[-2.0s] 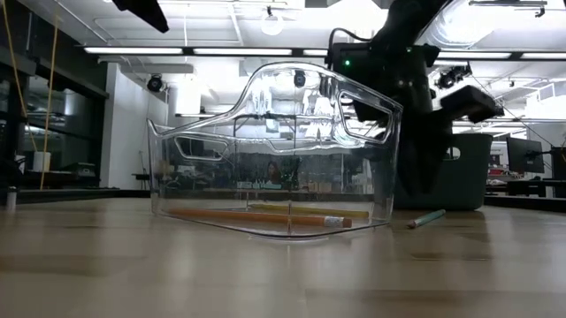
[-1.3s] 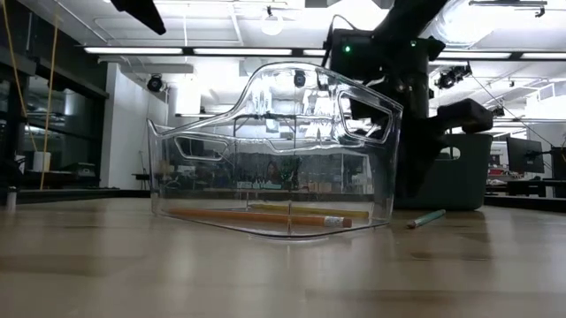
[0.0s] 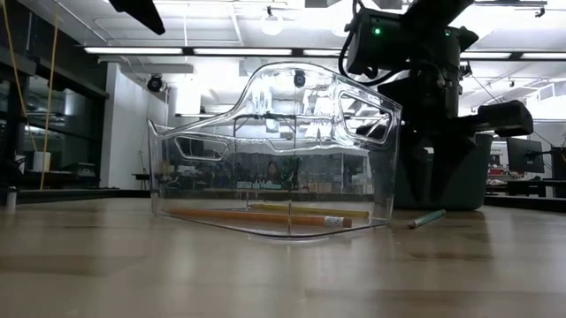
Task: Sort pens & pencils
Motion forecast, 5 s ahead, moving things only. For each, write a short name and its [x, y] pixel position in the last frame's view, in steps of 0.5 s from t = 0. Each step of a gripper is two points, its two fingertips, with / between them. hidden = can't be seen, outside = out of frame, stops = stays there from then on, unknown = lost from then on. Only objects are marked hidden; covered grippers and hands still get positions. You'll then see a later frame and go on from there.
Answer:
green pencil: [427, 218] [427, 218] [427, 218] [427, 218] [427, 218] [426, 218] [426, 218] [420, 218] [433, 203] [450, 186] [465, 161]
clear plastic caddy: [278, 157] [278, 157] [278, 157] [278, 157] [278, 157] [278, 157] [277, 157] [262, 159] stops
robot's right gripper: [433, 203]/[419, 202] [425, 197]/[414, 197] [444, 200]/[432, 199] [437, 197]/[424, 196] [441, 209]/[428, 208] [439, 217]/[426, 215] [443, 221]/[430, 220] [439, 221]/[438, 221] [449, 219]/[449, 219] [463, 209]/[463, 209] [481, 171]/[481, 171]

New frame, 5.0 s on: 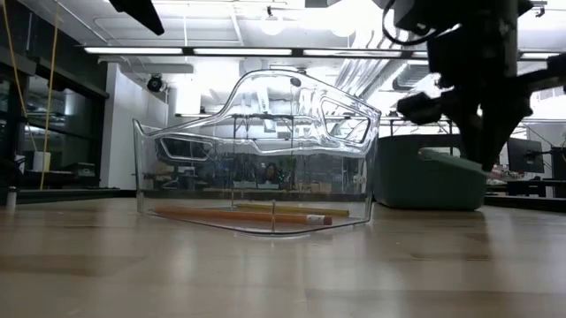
green pencil: [464, 165] [478, 106] [463, 72] [419, 49] [374, 27] [319, 25] [284, 23] [268, 38] [255, 57] [246, 76] [249, 91]
robot's left gripper: [161, 34]/[159, 29] [164, 33]/[163, 28] [169, 30]/[170, 24] [171, 28]/[172, 22] [170, 29]/[171, 24] [153, 24]/[151, 19] outside outside outside outside outside
robot's right gripper: [480, 174]/[480, 174] [492, 123]/[492, 123] [483, 92]/[483, 92] [447, 71]/[447, 71] [368, 18]/[368, 18] [313, 25]/[313, 25] [278, 17]/[278, 17] [260, 24]/[260, 24] [239, 66]/[239, 66] [246, 74]/[246, 74] [266, 85]/[266, 85]

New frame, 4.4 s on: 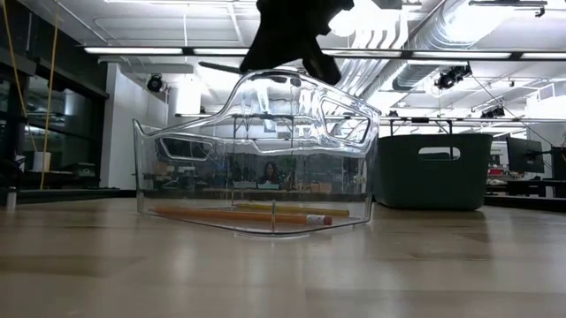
green pencil: [245, 72] [248, 88] [251, 103] [255, 118] [257, 149] [259, 179] [262, 209] stops
robot's left gripper: outside outside outside [105, 6]/[105, 6] [111, 28]/[111, 28] [119, 39]/[119, 39] [119, 38]/[119, 37] [118, 48]/[117, 48] [117, 50]/[116, 50] [116, 53]/[116, 53] [115, 57]/[115, 57]
robot's right gripper: [245, 73]/[245, 73] [263, 84]/[263, 84] [276, 99]/[276, 99] [268, 118]/[271, 120] [251, 93]/[262, 106] outside outside outside [392, 22]/[390, 32] [407, 46]/[404, 56] [415, 46]/[411, 55]

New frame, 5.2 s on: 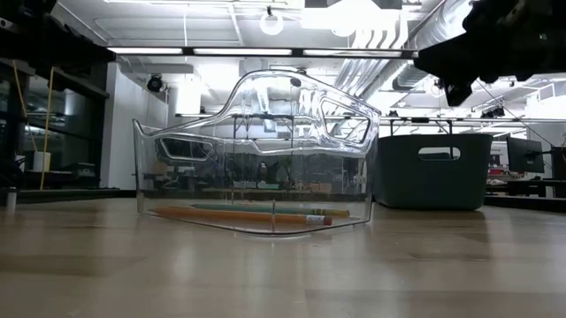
robot's left gripper: [115, 57]/[115, 57] [115, 57]/[115, 57] [115, 58]/[115, 57] [115, 58]/[115, 58] [115, 62]/[114, 62] [114, 66]/[113, 66] [114, 67]/[113, 66] [114, 68]/[113, 67] [112, 73]/[112, 73] stops
robot's right gripper: [416, 55]/[412, 62] [423, 68]/[420, 73] [425, 88]/[424, 88] [428, 105]/[428, 105] [429, 122]/[429, 122] [435, 139]/[435, 139] [434, 136]/[434, 136] [428, 101]/[428, 101] [434, 68]/[434, 68] [450, 23]/[450, 23] [449, 37]/[449, 37]

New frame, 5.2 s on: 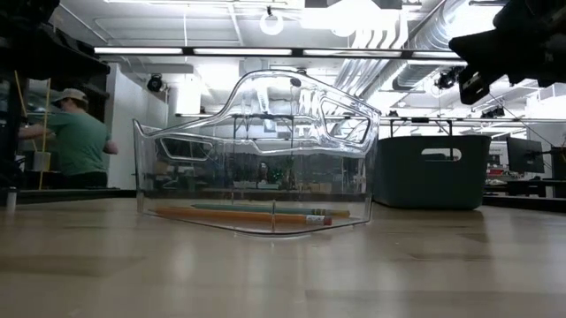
robot's left gripper: [109, 72]/[108, 71] [109, 72]/[108, 71] [109, 72]/[108, 72] [108, 32]/[107, 32] [100, 7]/[99, 7] [120, 54]/[120, 54] [140, 69]/[140, 69] stops
robot's right gripper: [449, 45]/[449, 45] [450, 70]/[450, 70] [450, 74]/[450, 74] stops

